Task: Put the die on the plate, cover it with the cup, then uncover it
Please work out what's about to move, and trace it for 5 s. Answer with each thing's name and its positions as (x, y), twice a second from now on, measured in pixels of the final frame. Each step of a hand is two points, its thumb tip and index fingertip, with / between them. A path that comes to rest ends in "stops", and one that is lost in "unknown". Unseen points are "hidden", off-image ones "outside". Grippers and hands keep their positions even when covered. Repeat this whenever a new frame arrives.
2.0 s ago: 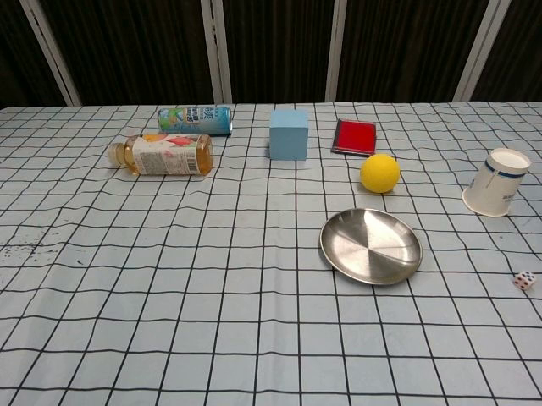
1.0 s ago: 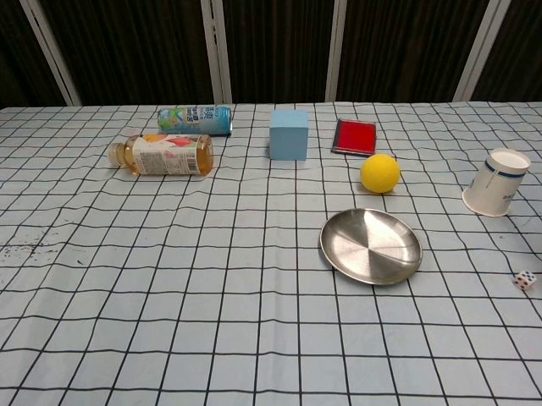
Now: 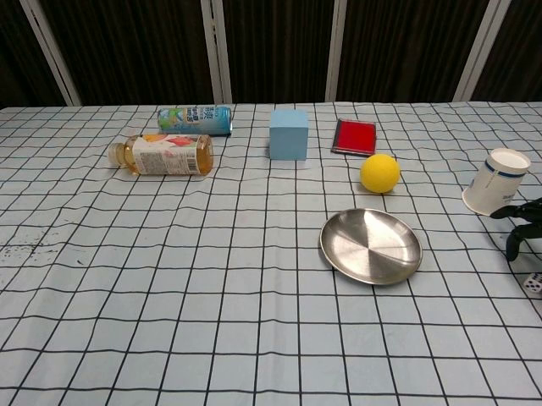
five-fingered robot hand: (540, 296)/(510, 260) (540, 299)/(516, 271) (540, 296)/(525, 266) (540, 294)/(528, 270) (533, 288)/(523, 268) (530, 282)/(524, 269) (537, 283)/(530, 269) (540, 284)/(533, 266) (540, 283)/(530, 259) (540, 282)/(535, 261) (540, 282)/(540, 265)

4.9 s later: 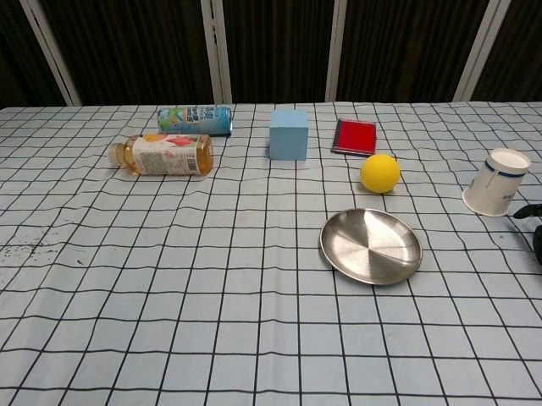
small white die: hidden hidden hidden (509, 244) (401, 226) (370, 240) stops
five-fingered robot hand: (540, 282)/(540, 265) (540, 281)/(540, 266) (540, 275)/(539, 260) (511, 251)/(504, 235) (401, 232)/(396, 217) (375, 238)/(367, 217) (401, 204)/(377, 147) (446, 172)/(422, 100) (499, 170)/(477, 126) (515, 173)/(492, 136) (511, 180)/(489, 144)

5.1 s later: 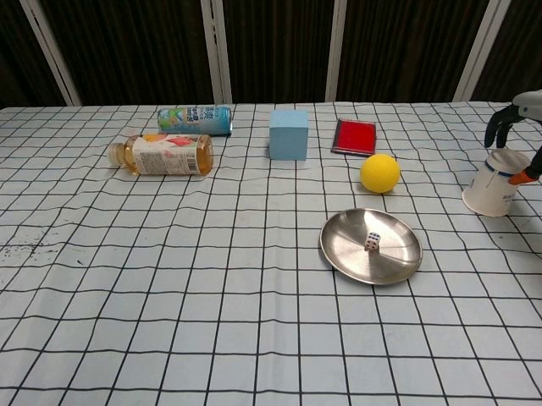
white paper cup: (495, 183) (495, 183) (495, 182) (494, 181) (478, 177) (442, 184) (399, 208) (379, 224) (369, 228) (365, 210) (379, 206)
round steel plate: (371, 246) (371, 246) (371, 246) (371, 246) (371, 246) (371, 246) (371, 246) (371, 246) (370, 246) (368, 239) (372, 231)
five-fingered robot hand: (510, 181)/(488, 146) (511, 182)/(490, 150) (514, 181)/(493, 150) (513, 179)/(495, 149) (497, 174)/(477, 143) (464, 181)/(438, 149) (421, 206)/(391, 171) (399, 224)/(369, 190) (388, 226)/(358, 196) (384, 210)/(358, 178) (400, 205)/(375, 173)

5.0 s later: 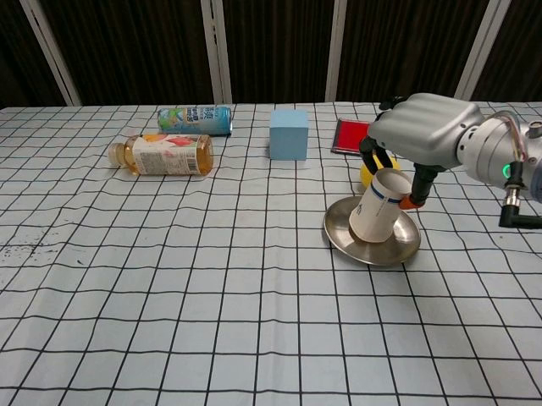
white paper cup: (379, 206) (368, 230) (358, 231) (363, 222) (381, 221) (380, 234) (365, 245) (354, 224) (382, 222) (384, 259) (365, 237)
round steel plate: (372, 231) (371, 239) (369, 244) (371, 242) (380, 239) (380, 248) (370, 260) (366, 255) (383, 249) (384, 276) (378, 282)
five-fingered robot hand: (400, 205)/(375, 173) (389, 232)/(357, 199) (379, 231)/(348, 197) (379, 222)/(352, 190) (398, 222)/(370, 190) (396, 236)/(367, 204) (380, 251)/(348, 219) (368, 230)/(342, 198) (395, 228)/(370, 199) (398, 271)/(367, 240) (379, 248)/(350, 217)

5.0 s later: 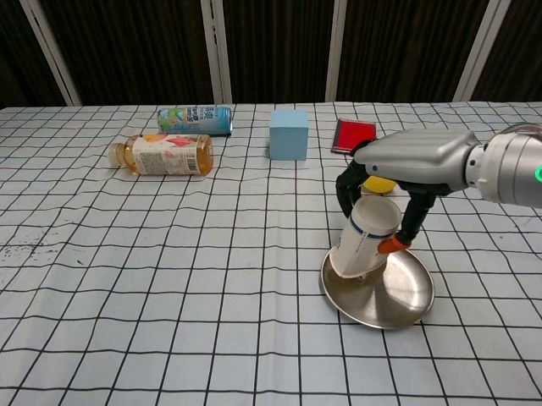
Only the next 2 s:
white paper cup: (365, 237) (427, 188) (470, 179) (467, 192) (462, 189)
five-fingered robot hand: (379, 248)/(350, 217) (439, 200)/(413, 169) (479, 189)/(455, 161) (481, 201)/(452, 167) (493, 196)/(440, 144)

